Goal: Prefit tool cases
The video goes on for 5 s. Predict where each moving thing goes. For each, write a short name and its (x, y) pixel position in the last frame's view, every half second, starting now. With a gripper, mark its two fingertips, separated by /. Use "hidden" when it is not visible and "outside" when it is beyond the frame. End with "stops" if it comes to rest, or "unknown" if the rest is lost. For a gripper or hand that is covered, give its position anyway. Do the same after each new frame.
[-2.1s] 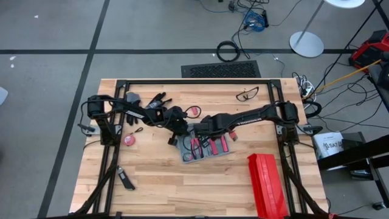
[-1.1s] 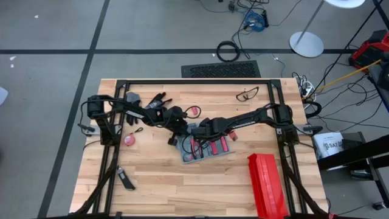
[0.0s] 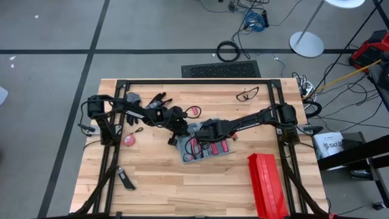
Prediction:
robot's left gripper: (186, 137)/(186, 137) (186, 137)/(186, 137) (186, 137)/(186, 137) (181, 140)/(181, 140) (181, 136)/(181, 137) (174, 106)/(173, 112) (171, 102)/(171, 107) (171, 102)/(171, 107) (171, 102)/(171, 107) (171, 102)/(172, 107) (172, 107)/(172, 112)
robot's right gripper: (214, 136)/(214, 136) (214, 136)/(214, 136) (217, 130)/(217, 130) (228, 124)/(228, 124) (206, 110)/(207, 109) (193, 106)/(197, 103) (193, 110)/(196, 107) (190, 112)/(193, 108) (193, 117)/(196, 112) (192, 115)/(193, 114) (188, 108)/(188, 108)

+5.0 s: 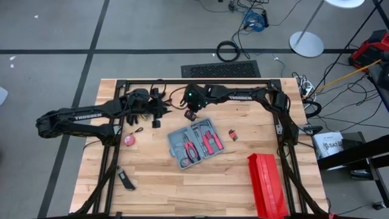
robot's left gripper: (172, 107)/(172, 112) (176, 108)/(176, 110) (186, 103)/(186, 105) (189, 104)/(187, 108) (189, 109)/(187, 112) (189, 115)/(187, 118) (189, 118)/(189, 118) (193, 114)/(193, 114) (196, 110)/(194, 114) (194, 112)/(191, 117) (190, 116)/(190, 117)
robot's right gripper: (188, 108)/(188, 108) (197, 111)/(197, 110) (214, 117)/(214, 117) (234, 129)/(234, 129) (241, 138)/(242, 138) (244, 142)/(245, 142) (243, 141)/(243, 141) (241, 140)/(242, 140) stops

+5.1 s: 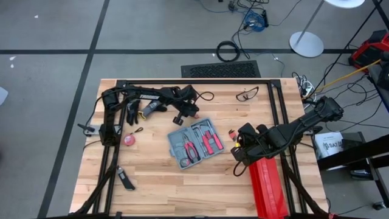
robot's left gripper: (190, 117)/(190, 117) (190, 114)/(190, 114) (191, 109)/(189, 112) (190, 111)/(188, 117) (189, 114)/(188, 119) (189, 117)/(189, 117) (196, 107)/(195, 109) (200, 110)/(199, 114) (194, 104)/(194, 109) stops

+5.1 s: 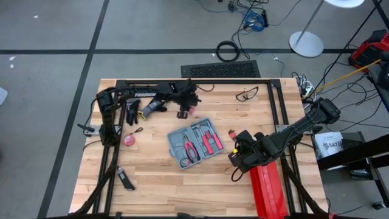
robot's left gripper: (192, 103)/(191, 108) (189, 105)/(190, 109) (188, 105)/(191, 109) (188, 108)/(191, 111) (188, 112)/(191, 115) (191, 111)/(191, 111) (191, 107)/(191, 107) (173, 78)/(173, 78) (165, 53)/(165, 53) (159, 33)/(159, 33) (165, 41)/(165, 42)
robot's right gripper: (238, 147)/(238, 147) (236, 148)/(236, 148) (234, 149)/(235, 149) (234, 152)/(234, 152) (233, 154)/(233, 154) (233, 155)/(233, 154) (232, 153)/(232, 153) (206, 119)/(206, 118) (183, 110)/(185, 105) (187, 112)/(190, 105) (186, 110)/(190, 104)

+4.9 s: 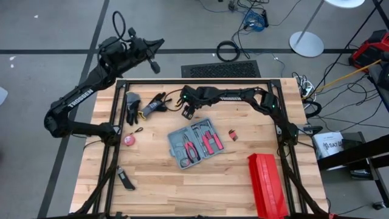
robot's left gripper: (164, 41)/(164, 41) (166, 45)/(166, 45) (166, 54)/(166, 54) (165, 59)/(165, 59) (165, 68)/(165, 68) (166, 67)/(166, 67) (166, 68)/(166, 68) (167, 70)/(167, 70) (167, 72)/(167, 72) (168, 77)/(168, 77) (169, 78)/(169, 78)
robot's right gripper: (187, 109)/(191, 103) (188, 112)/(191, 107) (191, 111)/(191, 111) (185, 110)/(185, 110) (184, 117)/(184, 111) (184, 119)/(186, 109) (184, 120)/(185, 110) (186, 116)/(186, 115) (185, 113)/(185, 113) (186, 112)/(187, 110) (183, 111)/(189, 106)

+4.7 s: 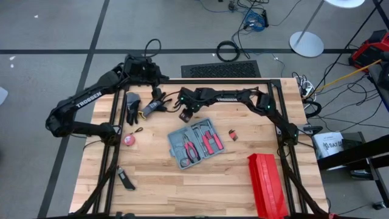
robot's left gripper: (168, 78)/(168, 78) (169, 78)/(169, 78) (169, 79)/(169, 79) (169, 82)/(169, 82) (166, 89)/(166, 89) (174, 110)/(174, 111) (176, 114)/(176, 120) (180, 116)/(181, 122) (183, 117)/(183, 123) (184, 111)/(184, 113) (197, 128)/(196, 131)
robot's right gripper: (186, 113)/(189, 109) (182, 110)/(189, 106) (183, 120)/(187, 113) (183, 119)/(186, 116) (187, 112)/(187, 112) (222, 112)/(222, 112) (224, 132)/(224, 132) stops

